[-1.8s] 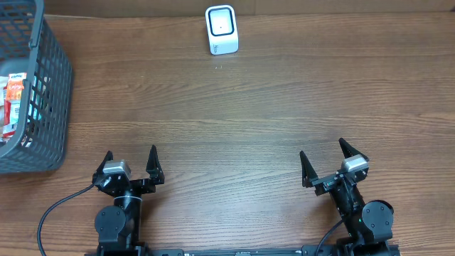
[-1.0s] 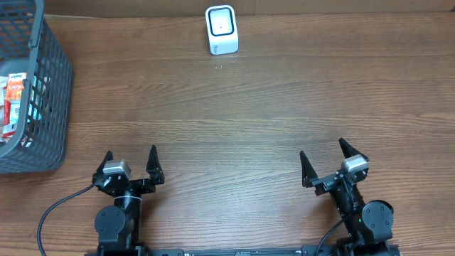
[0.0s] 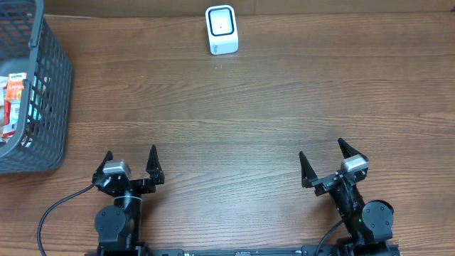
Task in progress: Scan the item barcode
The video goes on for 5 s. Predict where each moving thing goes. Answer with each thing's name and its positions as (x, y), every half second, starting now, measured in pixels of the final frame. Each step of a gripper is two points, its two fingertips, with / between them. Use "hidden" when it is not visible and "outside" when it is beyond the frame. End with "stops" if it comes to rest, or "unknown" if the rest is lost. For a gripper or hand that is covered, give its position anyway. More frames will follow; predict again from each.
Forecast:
robot's left gripper: (115, 151)/(152, 147) (119, 148)/(156, 147) (122, 152)/(163, 161) (100, 170)/(152, 184) (113, 151)/(159, 160) (141, 145)/(155, 145) (151, 140)/(151, 140) (149, 136)/(154, 135) (123, 98)/(161, 97) outside/(30, 13) outside
robot's right gripper: (302, 154)/(338, 140) (294, 162)/(326, 142) (307, 171)/(343, 146) (313, 161)/(352, 135) (300, 129)/(335, 112) (281, 117)/(312, 111) (274, 121)/(302, 118) (277, 120)/(306, 117) stops

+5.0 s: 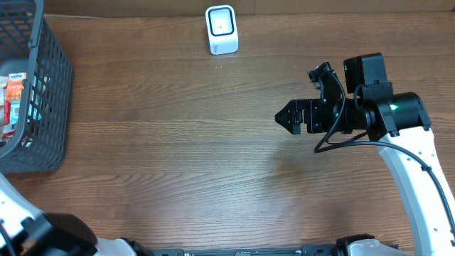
orange tissue pack: (16, 86) (16, 86) (16, 86) (17, 82) (6, 70) hidden hidden (98, 34) (174, 50) (246, 73) hidden
teal wipes packet: (23, 112) (23, 112) (23, 112) (25, 102) (16, 80) (8, 55) (21, 36) (112, 42) (185, 62) (250, 88) (288, 120)
green-lidded jar: hidden hidden hidden hidden hidden hidden (37, 52) (124, 66) (185, 86) (241, 109) (276, 132)
robot's left gripper: outside outside/(17, 87) (8, 105)/(43, 94) (27, 111)/(45, 105) (18, 104)/(36, 98) outside (22, 59)/(45, 51) (111, 63)/(132, 62) (166, 81)/(186, 85) (227, 98)/(243, 106) (278, 130)/(293, 141)
robot's right gripper: (278, 120)/(307, 117) (278, 120)/(307, 117) (278, 120)/(307, 117) (278, 120)/(307, 117) (278, 120)/(307, 117) (278, 120)/(307, 117) (278, 120)/(307, 117) (278, 120)/(307, 117) (293, 107)/(323, 109) (377, 96)/(402, 119) (383, 97)/(408, 121)

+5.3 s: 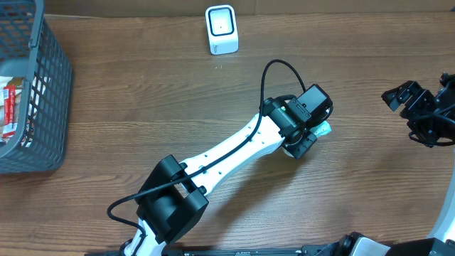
teal wipes packet: (308, 137) (295, 143) (294, 145) (292, 144) (281, 137) (267, 130) (261, 126) (257, 124) (259, 125) stops
green-lidded jar: (294, 144) (285, 149) hidden hidden hidden (268, 140) (263, 137) (259, 135) stops
robot's left gripper: (288, 135)/(302, 146) (279, 140)/(293, 150) (269, 140)/(296, 159) (277, 136)/(297, 150) (264, 130)/(279, 138) (256, 128)/(269, 134) (243, 123)/(255, 128) (246, 110)/(249, 111) (227, 106)/(259, 115) (248, 129)/(266, 137) (247, 124)/(269, 134)

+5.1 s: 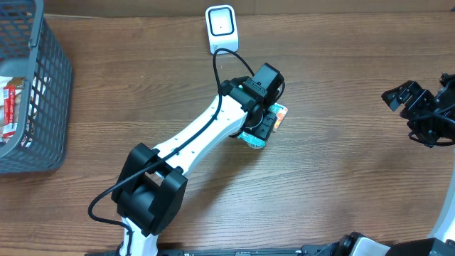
teal wipes packet: (260, 126) (260, 123) (239, 113) (232, 106) stops
green-lidded jar: (257, 134) (257, 134) (258, 133) (260, 134) (268, 139) (277, 145) stops
robot's left gripper: (249, 124)/(266, 131) (252, 119)/(265, 124) (231, 104)/(247, 110) (232, 114)/(247, 119) (262, 133)/(276, 139) (271, 134)/(288, 141) (259, 133)/(284, 148) (265, 138)/(286, 157) (264, 146)/(287, 162) (267, 148)/(288, 163) (271, 155)/(291, 169)

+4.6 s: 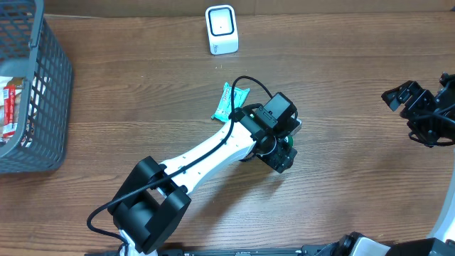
orange tissue pack: hidden hidden hidden hidden hidden (274, 116) (274, 116) (289, 122) (293, 124) stops
teal wipes packet: (231, 105) (231, 105) (231, 105) (231, 105) (231, 105) (231, 105) (232, 105) (255, 131) (262, 139) stops
green-lidded jar: (279, 144) (280, 145) (281, 146) (286, 148) (289, 149) (292, 151) stops
robot's left gripper: (268, 150)/(288, 165) (269, 153)/(289, 167) (270, 137)/(291, 154) (274, 145)/(295, 161) (281, 153)/(300, 167) (226, 79)/(248, 85) (221, 91)/(231, 93) (248, 123)/(258, 125) (236, 89)/(255, 93) (16, 29)/(69, 21) outside

